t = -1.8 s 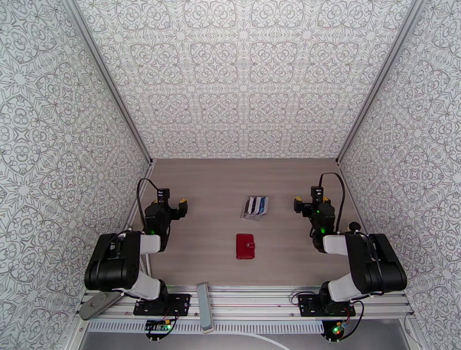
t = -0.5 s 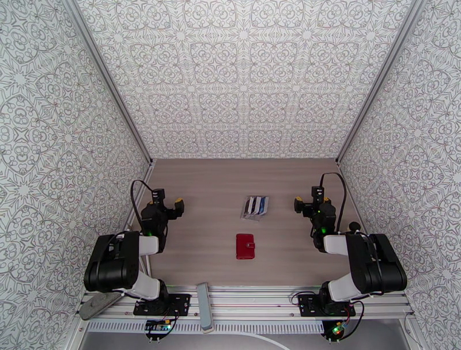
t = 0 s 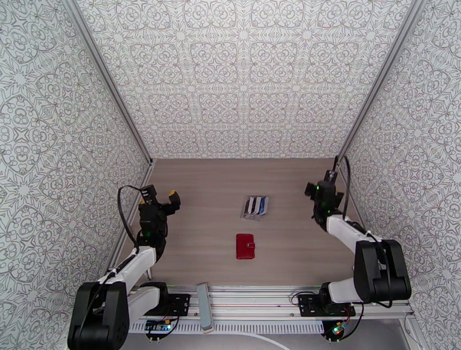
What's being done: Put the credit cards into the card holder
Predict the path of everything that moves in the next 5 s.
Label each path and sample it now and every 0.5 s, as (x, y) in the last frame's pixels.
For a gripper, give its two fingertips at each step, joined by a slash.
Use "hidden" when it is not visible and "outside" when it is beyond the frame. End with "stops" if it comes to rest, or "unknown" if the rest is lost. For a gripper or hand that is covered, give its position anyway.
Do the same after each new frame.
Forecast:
left gripper: (142, 201)/(173, 192) (186, 187)/(211, 189) (220, 209)/(228, 215) (231, 222)/(236, 227) (235, 229)/(238, 236) (235, 231)/(235, 240) stops
right gripper: (308, 186)/(340, 195) (300, 190)/(332, 202) (267, 212)/(287, 211) (254, 233)/(264, 223) (245, 244)/(251, 230) (241, 248)/(245, 235) (241, 251)/(244, 238) (242, 251)/(244, 240) (243, 251)/(245, 242) (245, 249)/(245, 243) (245, 247)/(246, 244)

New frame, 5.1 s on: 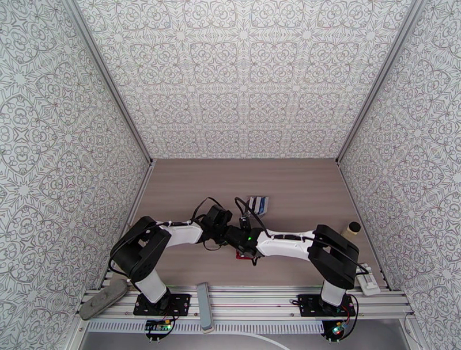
left gripper: (233, 233)/(233, 242) (233, 233)/(233, 242) (235, 233)/(235, 241) (236, 233)/(236, 241) (238, 233)/(238, 238) (238, 233)/(239, 238) (239, 232)/(239, 237) (239, 230)/(240, 235) (240, 226)/(239, 230) (240, 223)/(239, 226) (241, 230)/(240, 233)
right gripper: (246, 247)/(246, 244) (246, 247)/(246, 244) (246, 247)/(246, 244) (247, 244)/(247, 241) (251, 241)/(251, 238) (253, 242)/(253, 239) (256, 243)/(256, 240) (256, 244)/(256, 241) (256, 242)/(256, 238) (253, 240)/(253, 234) (248, 242)/(249, 233)

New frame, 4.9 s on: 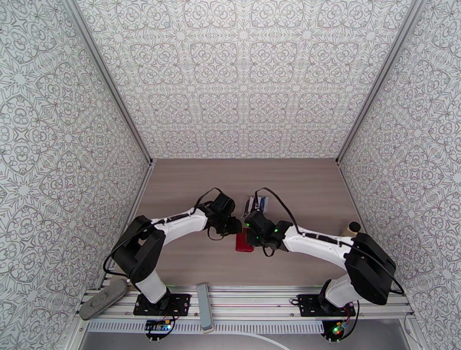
left gripper: (241, 229)/(241, 232) (241, 235)/(240, 238) (239, 237)/(238, 239) (238, 237)/(237, 239) (238, 237)/(237, 239) (238, 237)/(237, 239) (237, 236)/(237, 239) (235, 234)/(234, 237) (230, 227)/(229, 230) (228, 219)/(228, 224) (230, 216)/(229, 223)
right gripper: (248, 242)/(249, 233) (249, 242)/(249, 234) (248, 241)/(248, 234) (247, 241)/(247, 234) (246, 241)/(246, 234) (246, 241)/(246, 234) (245, 239)/(245, 232) (242, 236)/(243, 229) (240, 234)/(241, 228) (234, 234)/(235, 228) (229, 235)/(230, 229)

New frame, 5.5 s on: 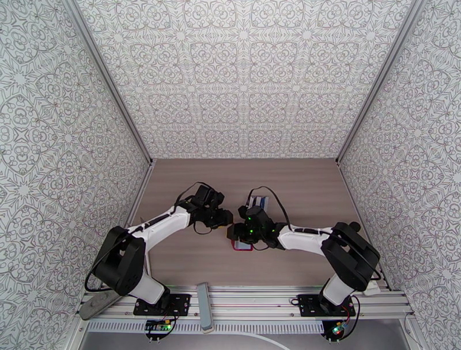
left gripper: (231, 215)/(231, 225) (230, 217)/(230, 227) (227, 223)/(227, 230) (225, 230)/(224, 233) (223, 232)/(222, 234) (223, 232)/(222, 234) (223, 231)/(222, 233) (227, 222)/(225, 224) (231, 222)/(229, 225) (232, 236)/(231, 239) (231, 243)/(229, 246)
right gripper: (227, 236)/(228, 230) (226, 237)/(227, 230) (226, 236)/(227, 229) (227, 236)/(227, 230) (226, 237)/(227, 232) (228, 239)/(229, 233) (229, 240)/(230, 235) (231, 237)/(231, 232) (234, 233)/(235, 228) (239, 230)/(240, 225) (239, 232)/(239, 227)

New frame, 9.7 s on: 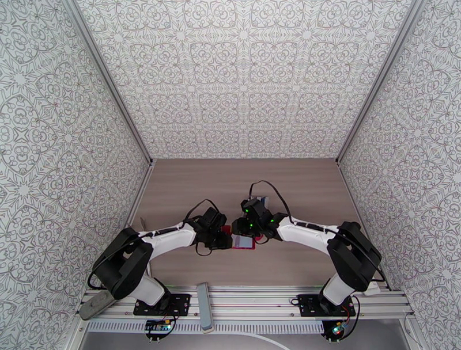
left gripper: (232, 244)/(231, 247) (233, 241)/(232, 243) (231, 236)/(229, 238) (228, 235)/(226, 237) (227, 235)/(225, 238) (226, 237)/(225, 239) (225, 234)/(224, 237) (227, 219)/(225, 222) (236, 206)/(235, 209) (240, 203)/(239, 206) (244, 208)/(243, 211)
right gripper: (232, 232)/(232, 228) (232, 232)/(232, 228) (231, 232)/(232, 228) (231, 232)/(231, 228) (231, 234)/(231, 229) (231, 235)/(232, 231) (232, 235)/(233, 231) (236, 228)/(236, 223) (242, 217)/(243, 212) (248, 211)/(248, 204) (252, 207)/(253, 199)

